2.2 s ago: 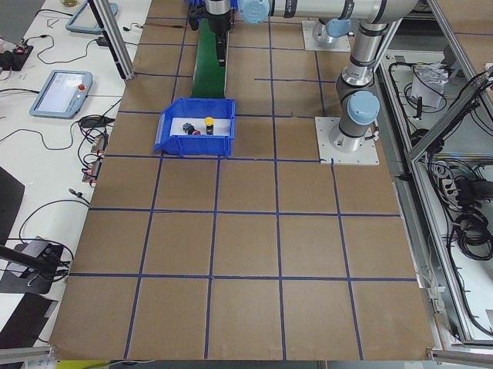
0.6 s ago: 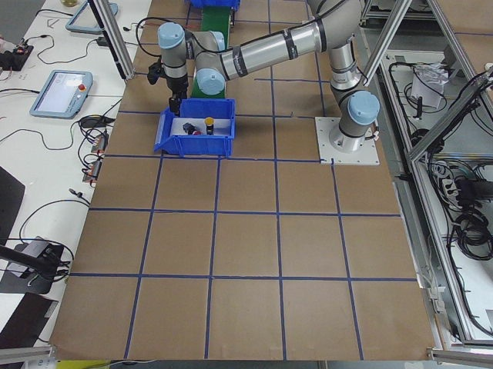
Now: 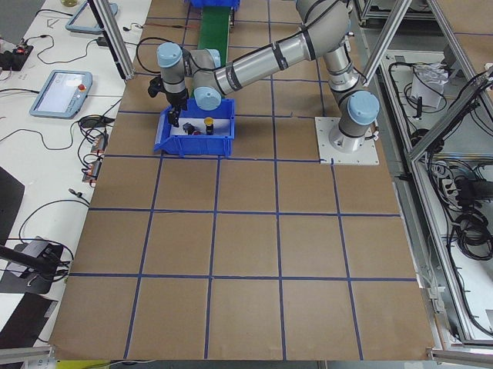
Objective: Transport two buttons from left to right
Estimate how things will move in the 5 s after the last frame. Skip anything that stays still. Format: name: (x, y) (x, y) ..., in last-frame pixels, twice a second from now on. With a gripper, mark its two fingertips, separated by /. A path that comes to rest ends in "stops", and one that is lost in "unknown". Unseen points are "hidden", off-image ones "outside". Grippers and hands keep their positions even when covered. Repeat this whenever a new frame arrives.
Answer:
red push button: (191, 129) (191, 129) (191, 129) (191, 129) (189, 130) (188, 125) (187, 108) (186, 91) (189, 77) (201, 76) (202, 77)
robot's left gripper: (176, 126)/(184, 110) (184, 131)/(190, 114) (187, 134)/(193, 118) (189, 136)/(195, 120) (190, 136)/(193, 127) (186, 134)/(189, 126) (181, 127)/(184, 119) (177, 100)/(181, 92) (187, 81)/(190, 75) (199, 80)/(203, 74) (202, 78)/(208, 74)

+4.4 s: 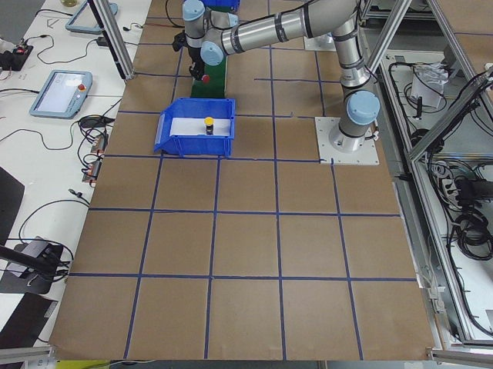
robot's left gripper: (198, 80)/(202, 74) (201, 78)/(207, 73) (203, 80)/(210, 77) (202, 82)/(210, 80) (196, 79)/(212, 74) (190, 88)/(204, 76) (193, 112)/(199, 95) (204, 130)/(205, 114) (206, 134)/(207, 119) (209, 132)/(209, 123) (210, 132)/(210, 122)

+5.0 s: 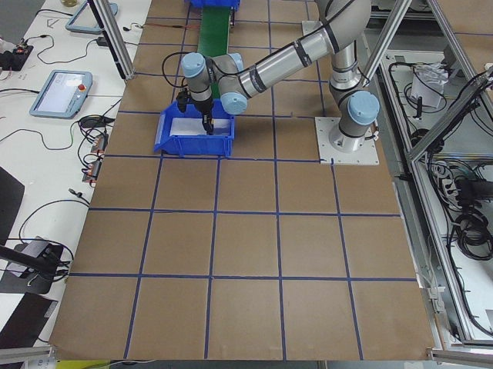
red push button: hidden hidden hidden hidden (209, 64) (209, 63) (209, 61) (210, 59) (210, 57) stops
yellow push button: (209, 125) (204, 118) (199, 110) (195, 98) (196, 74) (199, 71) (203, 73) (207, 74) (208, 73) stops
robot's left gripper: (210, 132)/(210, 122) (211, 130)/(210, 122) (206, 124)/(206, 118) (194, 97)/(195, 91) (196, 74)/(197, 68) (200, 75)/(200, 70) (205, 75)/(205, 70) (208, 77)/(208, 69) (205, 72)/(205, 59) (207, 71)/(205, 56) (225, 58)/(223, 43)

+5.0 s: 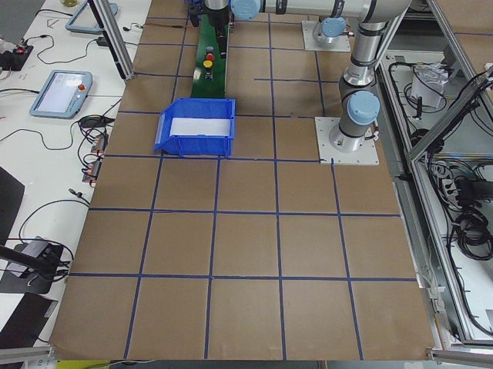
red push button: (210, 54) (210, 52) (210, 51) (210, 49) (210, 47) (210, 46) (211, 44) (211, 42) (211, 41) stops
yellow push button: (208, 69) (208, 67) (209, 65) (209, 64) (209, 62) (209, 60) (209, 58) (210, 57) (210, 55) stops
robot's left gripper: (224, 58)/(222, 43) (235, 54)/(232, 39) (229, 58)/(228, 43) (229, 63)/(227, 48) (228, 67)/(225, 52) stops
robot's right gripper: outside outside (221, 3)/(205, 2) (220, 5)/(204, 4) (219, 5)/(203, 4) (219, 8)/(203, 7) (218, 12)/(202, 12) stops

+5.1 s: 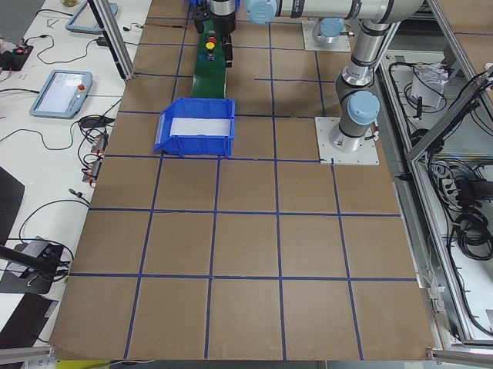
yellow push button: (210, 52) (210, 50) (210, 48) (210, 46) (211, 44) (211, 42) (211, 41) (211, 39) (212, 38) stops

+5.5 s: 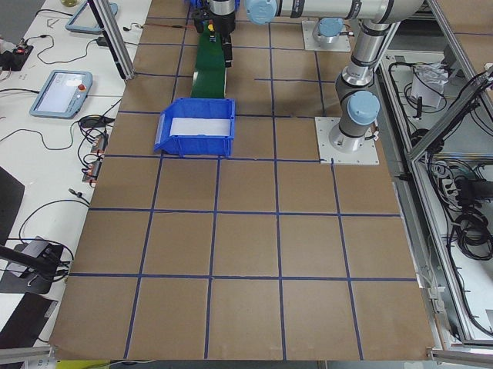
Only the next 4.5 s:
robot's right gripper: (214, 19)/(208, 19) outside outside outside outside outside (213, 1)/outside (215, 9)/(198, 8) (216, 12)/(200, 11) (219, 16)/(203, 15)

